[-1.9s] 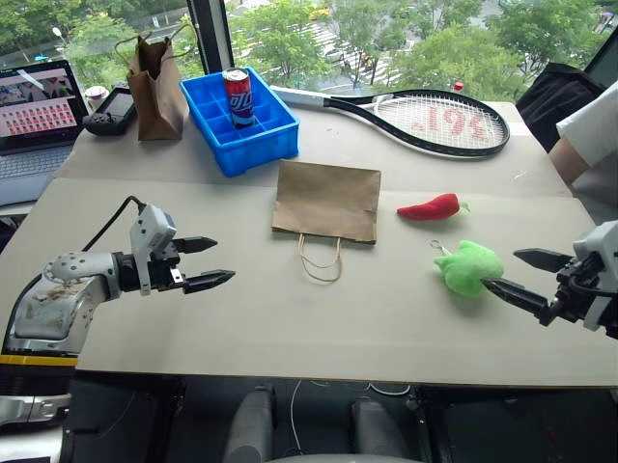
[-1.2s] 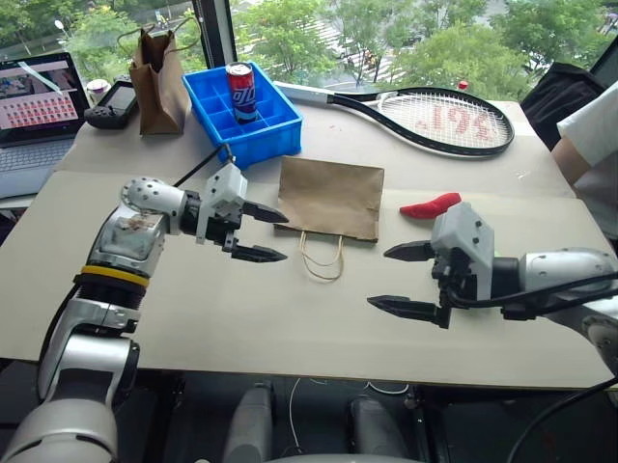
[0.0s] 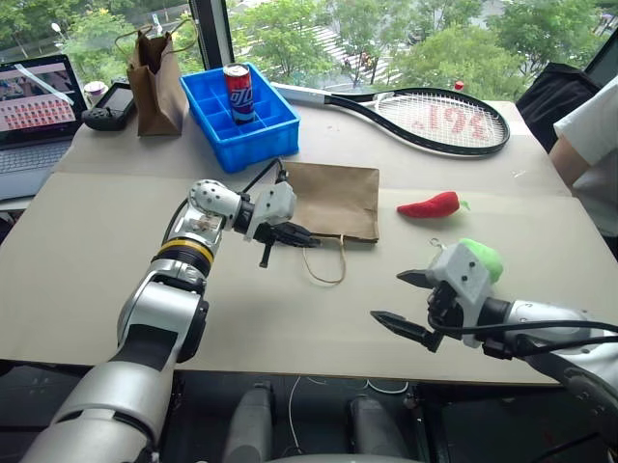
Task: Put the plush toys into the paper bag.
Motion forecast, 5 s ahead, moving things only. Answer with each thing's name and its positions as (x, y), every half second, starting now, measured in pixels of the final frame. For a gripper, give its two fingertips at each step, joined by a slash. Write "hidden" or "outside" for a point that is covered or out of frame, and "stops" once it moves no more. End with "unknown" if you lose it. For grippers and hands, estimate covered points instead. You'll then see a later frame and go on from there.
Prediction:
brown paper bag: (326, 202) (331, 209) (331, 217) (325, 221) (313, 218) (301, 216) (299, 210) (299, 218) (301, 223) (304, 224) (306, 232)
green plush toy: (469, 266) (462, 262) (460, 261) (460, 261) (460, 261) (461, 261) (463, 264) (460, 266) (458, 253) (363, 244) hidden
left gripper: (319, 239)/(322, 244) (338, 214)/(341, 219) (348, 195)/(351, 199) (340, 170)/(342, 174) (334, 155)/(337, 160) (328, 141)/(331, 146) (324, 150)/(327, 154) (335, 163)/(338, 167) (340, 168)/(344, 173) (345, 169)/(348, 174) (348, 176)/(351, 181)
right gripper: (396, 276)/(370, 313) (356, 263)/(346, 276) (336, 250)/(332, 254) (329, 249)/(325, 253) (326, 252)/(322, 255) (322, 254)/(318, 258) (412, 189)/(378, 202) (465, 245)/(449, 254) (471, 247)/(465, 251) (374, 235)/(370, 239) (376, 240)/(362, 246)

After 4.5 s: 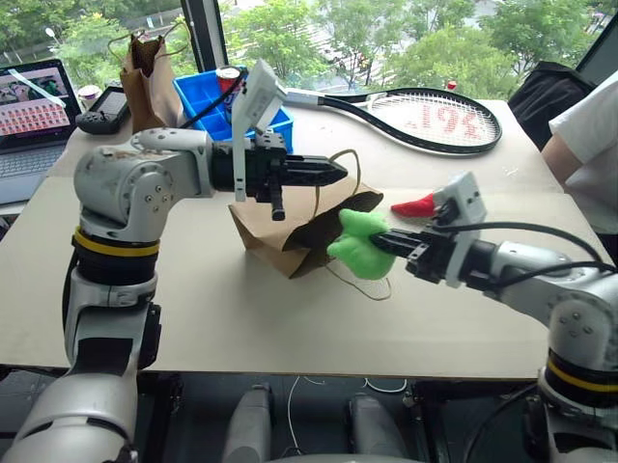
brown paper bag: (304, 224) (306, 232) (309, 240) (308, 245) (307, 245) (309, 245) (309, 243) (308, 242) (293, 238) stops
red chili plush toy: (427, 205) (426, 205) (426, 205) (423, 204) (423, 204) (425, 203) (412, 231) (345, 253) (325, 246) stops
left gripper: (345, 169)/(348, 174) (348, 176)/(351, 181) (351, 184)/(355, 188) (352, 187)/(355, 191) (346, 186)/(349, 189) (345, 185)/(348, 188) (352, 179)/(356, 183) (356, 177)/(360, 181) (354, 175)/(358, 179) stops
right gripper: (374, 235)/(370, 239) (376, 240)/(362, 246) (377, 244)/(355, 253) (422, 225)/(393, 232) (446, 202)/(427, 206) (431, 201)/(424, 205) (416, 232)/(411, 236) (351, 252)/(342, 258) (332, 241)/(311, 254) (371, 255)/(345, 274) (364, 294)/(355, 300)

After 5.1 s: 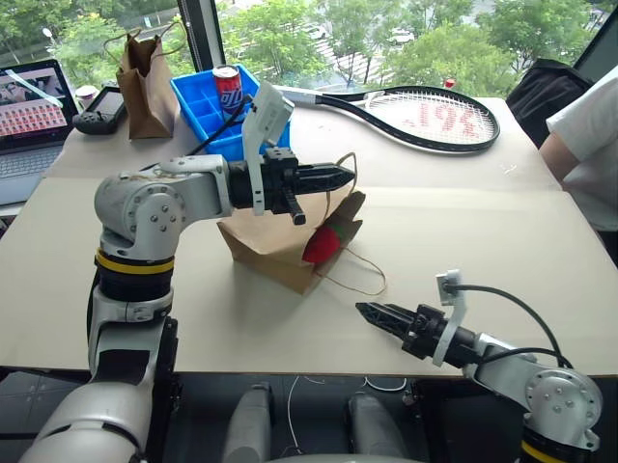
brown paper bag: (290, 235) (303, 232) (316, 228) (330, 226) (333, 230) (337, 235) (339, 236) (341, 236) (341, 235) (351, 234) (350, 259)
red chili plush toy: (321, 245) (325, 231) (330, 217) hidden hidden (341, 216) (342, 216) (345, 217) hidden hidden hidden
left gripper: (351, 173)/(355, 176) (336, 156)/(340, 160) (321, 139)/(325, 143) (300, 121)/(304, 124) (291, 122)/(303, 134) (281, 124)/(301, 143) (274, 155)/(296, 182) (300, 211)/(319, 246) (315, 230)/(337, 262) (317, 231)/(322, 233) (297, 238)/(302, 243)
right gripper: (360, 303)/(355, 306) (349, 239)/(344, 242) (337, 175)/(333, 178) (322, 88)/(317, 92) (345, 130)/(340, 134) (369, 172)/(364, 176) (389, 204)/(376, 212) (362, 237)/(356, 242) (342, 240)/(338, 243) (361, 247)/(357, 251) (458, 266)/(454, 269)

